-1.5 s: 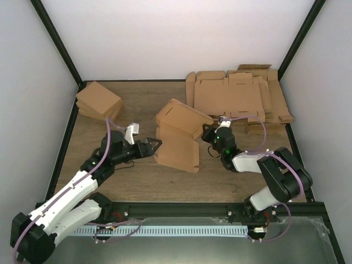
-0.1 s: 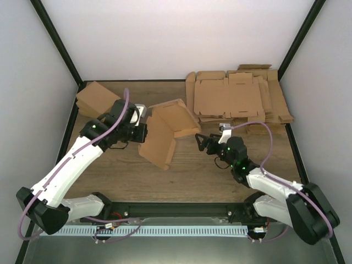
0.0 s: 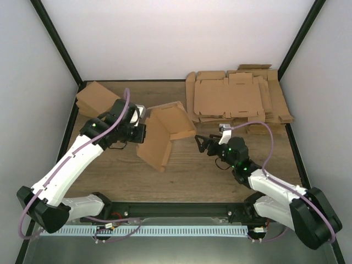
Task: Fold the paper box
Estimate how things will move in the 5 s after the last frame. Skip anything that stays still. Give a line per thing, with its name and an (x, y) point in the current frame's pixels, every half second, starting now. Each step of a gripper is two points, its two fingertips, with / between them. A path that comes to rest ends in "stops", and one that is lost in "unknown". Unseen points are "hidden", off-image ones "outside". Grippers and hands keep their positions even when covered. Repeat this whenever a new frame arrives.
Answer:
brown cardboard box: (164, 134) (164, 138) (164, 141) (166, 144) (169, 147) (165, 144) (164, 143) (165, 141) (163, 140) stops
robot's left gripper: (144, 133)/(144, 133) (143, 139)/(143, 139) (145, 138)/(146, 138) (147, 139)/(147, 139) (148, 141)/(149, 142) (147, 137)/(147, 137) (146, 137)/(147, 137) (149, 136)/(153, 138) (148, 125)/(162, 130) (133, 119)/(140, 118) (148, 120)/(152, 118)
robot's right gripper: (196, 136)/(210, 135) (192, 131)/(207, 129) (194, 135)/(208, 133) (191, 127)/(204, 125) (189, 130)/(199, 129) (191, 122)/(199, 121) (190, 123)/(197, 123) (188, 125)/(193, 125) (186, 126)/(192, 126) (185, 126)/(190, 125) (184, 126)/(188, 125)

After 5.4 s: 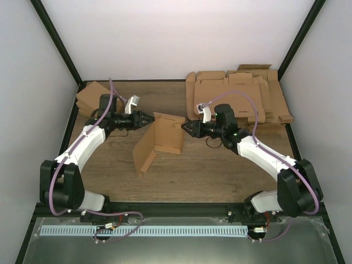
brown cardboard box: (159, 140) (158, 140) (158, 140) (158, 140) (158, 140) (157, 142) (156, 144) (155, 145) stops
robot's left gripper: (151, 121)/(154, 119) (152, 120)/(154, 119) (152, 121)/(154, 120) (153, 121)/(155, 120) (153, 121)/(155, 121) (153, 122)/(155, 122) (147, 124)/(152, 123) (146, 127)/(158, 131) (141, 127)/(157, 134) (134, 130)/(148, 136) (137, 134)/(142, 136)
robot's right gripper: (182, 126)/(187, 125) (181, 126)/(186, 125) (181, 126)/(187, 124) (186, 122)/(194, 117) (171, 110)/(178, 104) (167, 123)/(172, 118) (166, 126)/(172, 119) (165, 125)/(172, 117) (161, 126)/(168, 117) stops

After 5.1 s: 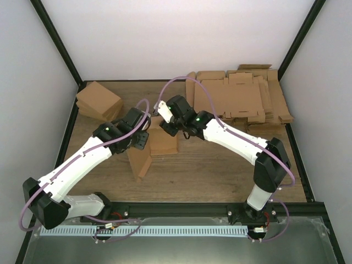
brown cardboard box: (152, 145) (151, 146) (151, 146) (151, 144) (154, 144) (154, 144) (150, 146) (157, 146) (166, 148) stops
robot's left gripper: (136, 134)/(142, 136) (136, 135)/(141, 137) (137, 135)/(142, 137) (139, 134)/(144, 137) (142, 136)/(147, 138) (142, 135)/(149, 139) (117, 104)/(140, 110) (110, 105)/(134, 105) (116, 123)/(135, 119) (124, 143)/(140, 139) (134, 162)/(145, 156)
robot's right gripper: (161, 125)/(166, 117) (160, 125)/(165, 118) (160, 127)/(165, 119) (161, 124)/(162, 117) (161, 120)/(161, 116) (161, 118)/(161, 116) (164, 125)/(165, 124) (185, 143)/(186, 143) (189, 155)/(196, 153) (188, 149)/(195, 147) (204, 144)/(212, 146)

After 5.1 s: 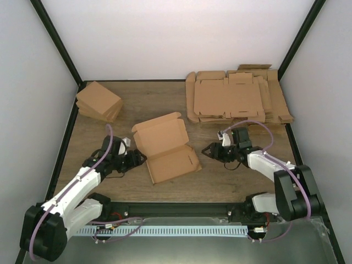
robot's left gripper: (136, 163)/(146, 158) (143, 165)/(150, 162) (146, 165)/(149, 163) (147, 165)/(149, 164) (147, 166)/(149, 165) (147, 165)/(149, 164) (146, 164)/(149, 163) (146, 164)/(149, 163) (146, 164)/(149, 164) (140, 160)/(152, 156) (133, 136)/(144, 132)
robot's right gripper: (202, 151)/(209, 154) (199, 157)/(203, 160) (190, 160)/(193, 161) (185, 158)/(190, 158) (185, 159)/(190, 158) (190, 157)/(192, 156) (187, 158)/(194, 155) (183, 156)/(193, 153) (190, 151)/(191, 150) (187, 151)/(198, 148) (188, 125)/(202, 123)

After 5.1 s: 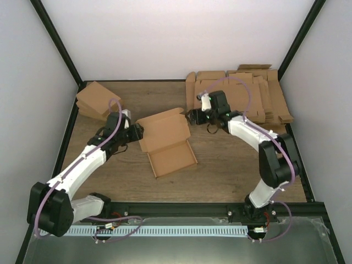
brown cardboard box: (167, 142) (167, 142) (166, 142) (163, 141) (164, 135) (163, 137) (163, 143) (164, 143) (164, 142) (167, 145) (167, 146)
robot's left gripper: (132, 131)/(143, 129) (133, 129)/(141, 128) (134, 133)/(141, 132) (138, 128)/(139, 128) (140, 118)/(140, 118) (140, 126)/(141, 126) (141, 131)/(141, 131) (142, 132)/(142, 132) (142, 134)/(142, 134) (145, 137)/(146, 136) (144, 139)/(151, 134)
robot's right gripper: (185, 116)/(198, 113) (179, 113)/(187, 110) (180, 116)/(185, 114) (179, 119)/(180, 118) (183, 113)/(183, 113) (182, 122)/(182, 121) (183, 128)/(183, 128) (182, 129)/(183, 129) (182, 130)/(182, 130) (186, 134)/(186, 134) (185, 134)/(186, 134)

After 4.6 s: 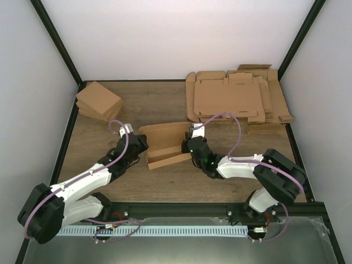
brown cardboard box: (167, 145) (167, 146) (165, 149) (165, 148) (167, 147) (167, 147) (167, 149) (166, 150) (166, 152) stops
robot's left gripper: (145, 137)/(146, 136) (145, 140)/(152, 135) (143, 155)/(156, 146) (144, 154)/(155, 146) (146, 153)/(155, 146) (147, 153)/(155, 146) (140, 156)/(157, 147) (134, 125)/(155, 126) (150, 118)/(167, 129) (158, 123)/(169, 132) (164, 132)/(169, 135)

